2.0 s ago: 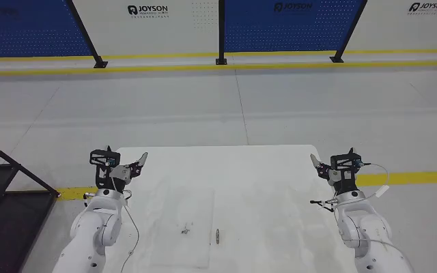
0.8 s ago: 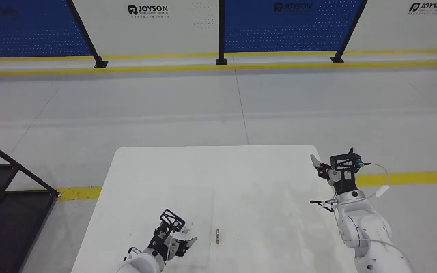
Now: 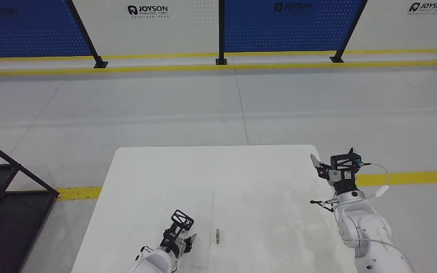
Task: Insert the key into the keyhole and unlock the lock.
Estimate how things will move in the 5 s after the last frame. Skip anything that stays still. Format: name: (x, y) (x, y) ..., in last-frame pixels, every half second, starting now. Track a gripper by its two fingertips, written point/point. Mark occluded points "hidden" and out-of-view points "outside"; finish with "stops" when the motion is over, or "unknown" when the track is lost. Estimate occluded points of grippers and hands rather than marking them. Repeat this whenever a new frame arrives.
small silver key: hidden hidden hidden hidden (183, 219) (175, 219) stops
robot's left gripper: (174, 222)/(199, 239) (181, 224)/(193, 232) (185, 227)/(189, 230) (185, 227)/(185, 227) (186, 217)/(187, 218) (172, 217)/(173, 218) stops
robot's right gripper: (309, 156)/(353, 151) (309, 156)/(353, 151) (309, 156)/(353, 151) (309, 156)/(353, 151) (309, 156)/(353, 151) (304, 158)/(348, 151) (242, 212)/(270, 180) (213, 251)/(232, 210) (210, 255)/(232, 215) (208, 254)/(236, 223) (208, 247)/(227, 225)

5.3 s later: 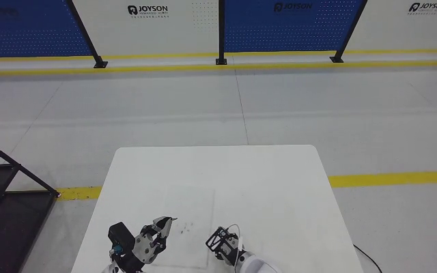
small silver key: (173, 219) (173, 219) (175, 214) (182, 215) (184, 214) (190, 210) (203, 211) (213, 211) (215, 210) (217, 209) (219, 209)
brass padlock: (218, 236) (218, 236) (222, 223) (225, 219) (227, 212) (234, 208) stops
robot's left gripper: (172, 218)/(173, 218) (172, 218)/(173, 218) (173, 212)/(174, 212) (179, 213)/(179, 213) (180, 212)/(180, 212) (184, 207)/(184, 208) (199, 210)/(199, 210) (208, 207)/(208, 208) (210, 205)/(210, 205) stops
robot's right gripper: (209, 243)/(222, 228) (215, 233)/(216, 233) (215, 223)/(216, 222) (221, 218)/(221, 217) (223, 209)/(224, 208) (231, 205)/(231, 204) stops

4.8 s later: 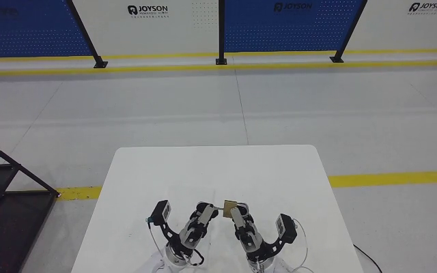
robot's left gripper: (212, 205)/(212, 205) (214, 205)/(214, 205) (215, 199)/(214, 212) (214, 202)/(213, 210) (214, 204)/(213, 209) (213, 207)/(213, 208) (214, 209)/(214, 209) (217, 210)/(217, 211) stops

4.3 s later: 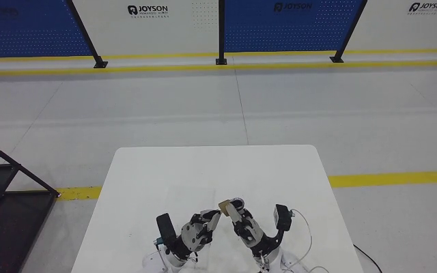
robot's left gripper: (219, 211)/(219, 211) (218, 212)/(219, 213) (214, 208)/(219, 222) (217, 207)/(217, 213) (218, 207)/(217, 211) (219, 212)/(219, 212) (221, 210)/(220, 215) (221, 212)/(221, 212) (219, 211)/(219, 211) (221, 208)/(221, 209) (221, 207)/(221, 207)

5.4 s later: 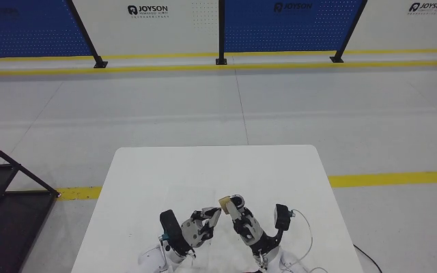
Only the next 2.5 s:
small silver key: (223, 207) (222, 207) (227, 202) (190, 235) stops
brass padlock: (231, 203) (232, 203) (237, 198) (193, 227) (190, 229) (195, 228)
robot's left gripper: (220, 208)/(221, 208) (219, 208)/(219, 208) (199, 197)/(215, 226) (144, 191)/(164, 224) stops
robot's right gripper: (227, 201)/(227, 201) (227, 202)/(227, 201) (232, 196)/(232, 195) (187, 228)/(188, 228) (184, 234)/(188, 231) (181, 240)/(206, 213)

